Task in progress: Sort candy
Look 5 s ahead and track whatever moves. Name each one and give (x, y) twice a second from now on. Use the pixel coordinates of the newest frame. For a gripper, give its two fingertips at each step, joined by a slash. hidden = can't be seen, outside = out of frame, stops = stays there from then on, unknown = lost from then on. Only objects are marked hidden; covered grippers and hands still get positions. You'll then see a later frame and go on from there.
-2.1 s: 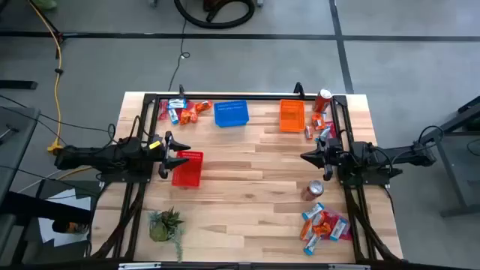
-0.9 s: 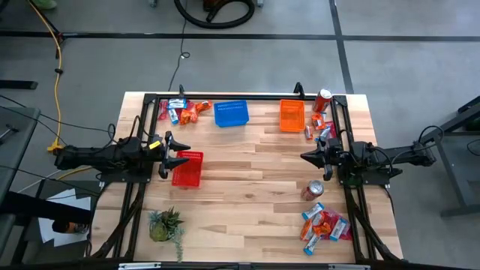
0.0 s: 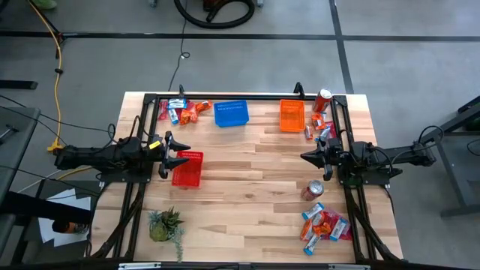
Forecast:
orange wrapped candy: (193, 115) (193, 115) (193, 115) (193, 115) (193, 115) (193, 115) (193, 115) (193, 115) (193, 115) hidden (178, 154)
robot's left gripper: (191, 150)/(189, 160) (191, 150)/(189, 160) (191, 150)/(189, 160) (188, 145)/(186, 154) (153, 105)/(146, 107) (196, 111)/(201, 115) (184, 121)/(193, 122) (192, 119)/(201, 120) (190, 120)/(199, 122) (196, 118)/(197, 118) (179, 157)/(179, 157)

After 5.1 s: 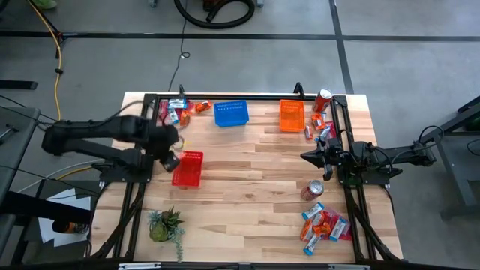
orange wrapped candy: (178, 154) hidden hidden (183, 175) stops
robot's left gripper: (172, 163)/(172, 163) (184, 173)/(184, 173) (184, 173)/(187, 175) (210, 142)/(214, 149) (208, 111)/(211, 118) (196, 111)/(199, 117) (196, 113)/(199, 118) (196, 113)/(199, 118) (196, 114)/(199, 119) (195, 113)/(198, 118) (184, 106)/(186, 111)
robot's right gripper: (300, 156)/(300, 156) (300, 156)/(300, 156) (300, 156)/(300, 156) (300, 156)/(300, 156) (314, 132)/(314, 132) (323, 107)/(322, 106) (317, 126)/(318, 126) (306, 143)/(314, 142) (305, 138)/(312, 135) (307, 140)/(311, 138) (305, 128)/(306, 128)

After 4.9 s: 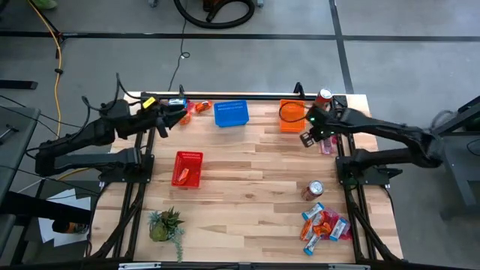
orange and silver wrapped candy: hidden hidden hidden (238, 131) (232, 130) (204, 128) (187, 170) hidden (195, 175) stops
robot's left gripper: (185, 106)/(187, 111) (210, 109)/(212, 117) (237, 127)/(237, 137) (239, 129)/(239, 138) (239, 131)/(239, 132) (203, 128)/(203, 128) (188, 170)/(188, 170) (186, 173)/(187, 173) (195, 154)/(200, 158) (203, 124)/(208, 129) (205, 126)/(209, 131)
robot's right gripper: (311, 133)/(311, 133) (272, 124)/(272, 124) (244, 135)/(244, 135) (237, 140)/(237, 140) (238, 143)/(239, 137) (269, 143)/(273, 132) (277, 149)/(280, 141) (279, 151)/(282, 143) (285, 148)/(289, 140) (308, 129)/(317, 127) (321, 109)/(330, 108)

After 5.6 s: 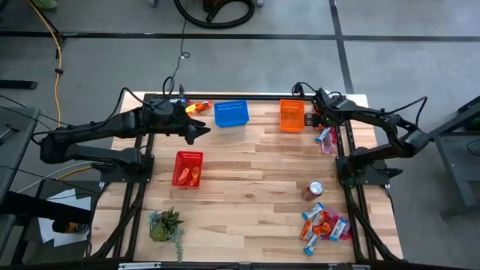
orange wrapped candy: hidden hidden (314, 112) (300, 114) (276, 118) (254, 122) (251, 124) (246, 128) (222, 138) (203, 140) (182, 168)
blue and white candy bar: hidden hidden hidden (304, 106) (279, 109) (258, 112) (254, 114) (253, 121) (246, 150) (245, 158) (245, 158)
robot's left gripper: (205, 125)/(210, 129) (206, 123)/(210, 127) (205, 121)/(209, 126) (206, 117)/(210, 123) (227, 116)/(229, 127) (245, 113)/(248, 125) (248, 120)/(250, 130) (247, 127)/(247, 127) (224, 138)/(224, 138) (187, 146)/(187, 146) (188, 156)/(188, 156)
robot's right gripper: (317, 123)/(325, 123) (318, 128)/(322, 128) (323, 112)/(323, 112) (304, 124)/(304, 124) (275, 121)/(275, 121) (256, 122)/(256, 122) (253, 124)/(253, 124) (254, 128)/(255, 125) (263, 135)/(265, 131) (271, 128)/(273, 124) (272, 128)/(275, 124)

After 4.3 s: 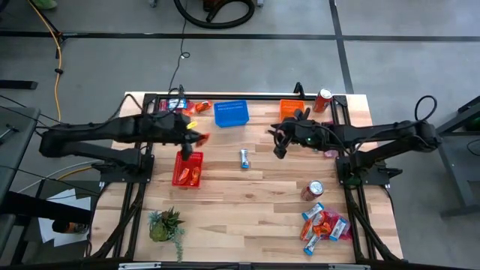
orange wrapped candy: (203, 140) hidden (183, 168) (186, 170) stops
robot's left gripper: (202, 137)/(202, 138) (186, 148)/(186, 148) (190, 161)/(190, 161) (189, 162)/(189, 162) (187, 156)/(192, 160) (204, 120)/(209, 123) (205, 107)/(209, 111) stops
robot's right gripper: (268, 130)/(271, 126) (271, 127)/(274, 123) (272, 128)/(275, 124) (272, 128)/(274, 125) (272, 125)/(275, 121) (294, 141)/(298, 138) (297, 176)/(299, 173) (320, 210)/(322, 207) (312, 237)/(315, 235) (316, 246)/(321, 244) (320, 226)/(333, 220)

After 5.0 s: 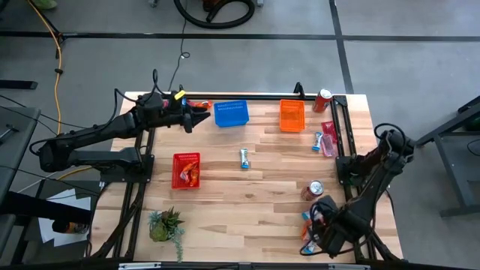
orange wrapped candy: hidden hidden hidden hidden (315, 227) (273, 191) (244, 156) (235, 147) (229, 142) (212, 143) (191, 157)
robot's left gripper: (207, 109)/(210, 113) (207, 105)/(210, 109) (207, 105)/(210, 108) (207, 105)/(210, 108) (207, 105)/(209, 108) (220, 125)/(218, 135) (231, 139)/(229, 152) (237, 140)/(236, 154) (236, 145)/(236, 146) (202, 138)/(202, 139) (177, 159)/(177, 160)
robot's right gripper: (320, 226)/(333, 220) (324, 235)/(334, 229) (322, 230)/(331, 223) (327, 230)/(329, 228) (329, 226)/(329, 225) (275, 186)/(275, 186) (243, 149)/(244, 148) (239, 144)/(239, 144) (240, 144)/(243, 139) (279, 153)/(288, 143) (293, 173)/(302, 164)

